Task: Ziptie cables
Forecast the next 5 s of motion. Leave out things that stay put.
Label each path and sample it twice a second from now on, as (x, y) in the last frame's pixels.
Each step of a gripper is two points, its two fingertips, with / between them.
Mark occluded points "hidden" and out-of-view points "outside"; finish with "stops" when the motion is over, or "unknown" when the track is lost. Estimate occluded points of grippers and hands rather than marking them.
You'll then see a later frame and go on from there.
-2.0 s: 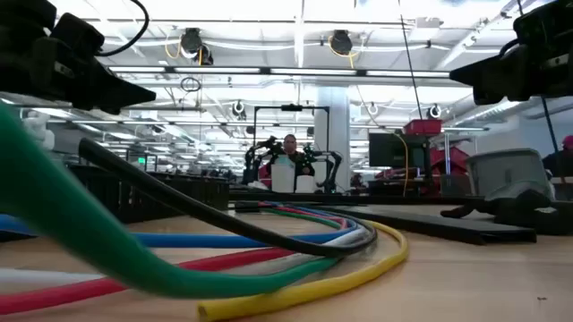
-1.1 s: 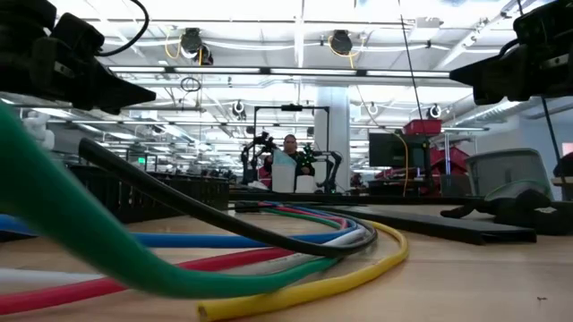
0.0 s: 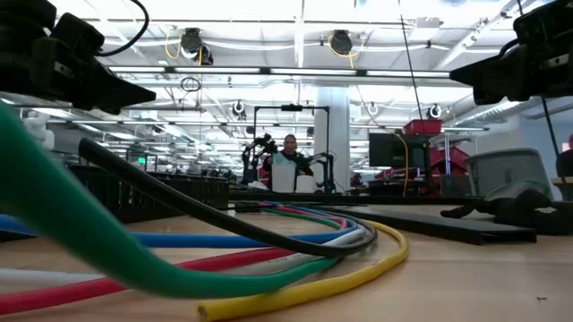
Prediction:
robot's left gripper: (155, 101)/(155, 101) (155, 101)/(155, 101) (155, 101)/(155, 101) (155, 101)/(155, 101) (155, 101)/(155, 101) (155, 101)/(155, 101) (157, 99)/(157, 99) (151, 101)/(151, 101) (179, 28)/(179, 28) (249, 55)/(249, 55) (266, 109)/(272, 101)

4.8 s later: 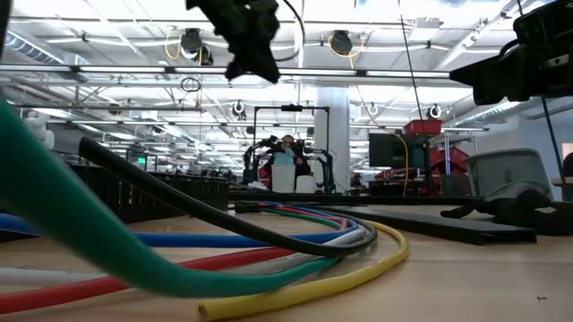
black zip tie: (273, 204) (273, 204) (273, 204) (273, 204) (273, 204) (273, 204) (273, 204) (275, 177) (278, 133) (290, 40) (295, 42)
robot's left gripper: (275, 81)/(277, 78) (262, 158)/(271, 147) (238, 202)/(250, 191) (244, 204)/(256, 192) (243, 219)/(252, 212) (241, 227)/(242, 226) (245, 228)/(242, 229) (245, 219)/(245, 219) (261, 129)/(261, 129) (287, 47)/(287, 47) outside

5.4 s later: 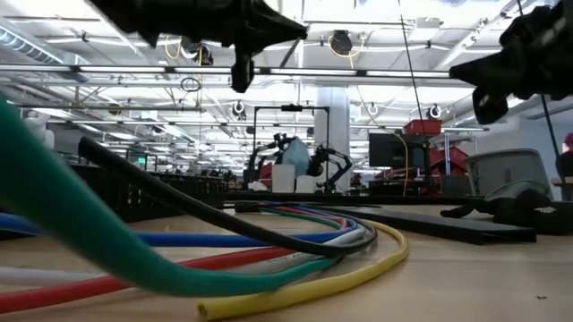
black zip tie: (293, 48) (288, 58) (284, 67) (282, 48) (274, 51) (272, 61) (272, 64) (270, 60) (267, 55) (262, 50) (261, 48)
robot's left gripper: (306, 30)/(306, 30) (282, 61)/(282, 61) (289, 65)/(289, 65) (298, 9)/(298, 9) (277, 53)/(277, 53) (278, 53)/(278, 53) (281, 56)/(281, 56) (281, 56)/(281, 56) (277, 41)/(277, 41) (268, 37)/(268, 37) (269, 37)/(269, 37)
robot's right gripper: (449, 72)/(449, 72) (433, 81)/(433, 81) (391, 90)/(392, 92) (325, 41)/(325, 44) (300, 22)/(296, 45) (321, 3)/(319, 30) (308, 2)/(306, 30) outside/(288, 14) outside/(288, 17) outside/(290, 11) outside/(291, 8)

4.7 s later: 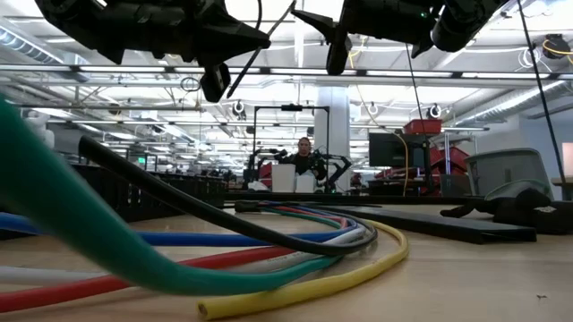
black zip tie: (261, 47) (261, 48) (262, 48) (262, 48) (260, 48) (260, 47) (269, 53) (284, 76) (309, 69) (293, 31) hidden
robot's left gripper: (269, 38)/(269, 38) (269, 37)/(269, 37) (269, 38)/(269, 38) (270, 40)/(270, 40) (268, 33)/(268, 33) (268, 34)/(268, 34) (269, 36)/(269, 35) (271, 48)/(270, 21) (260, 46)/(261, 21) outside outside
robot's right gripper: outside/(290, 10) outside/(291, 6) outside/(291, 3) outside/(291, 3) outside/(291, 3) outside outside (290, 7)/(290, 7) outside outside outside

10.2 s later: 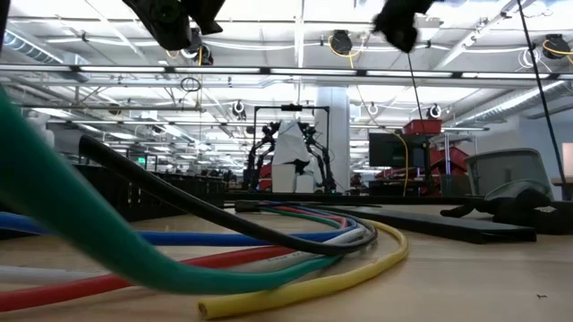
black zip tie: (190, 20) (217, 29) (269, 55) (274, 61) (283, 61) (293, 61) (316, 40) (311, 5) (310, 9) (302, 18) (296, 25)
robot's right gripper: (376, 25)/(375, 34) (330, 50)/(336, 65) (295, 18)/(304, 38) (269, 15)/(281, 39) (268, 29)/(276, 43) (283, 33)/(283, 33) (307, 17)/(307, 17) outside outside outside outside

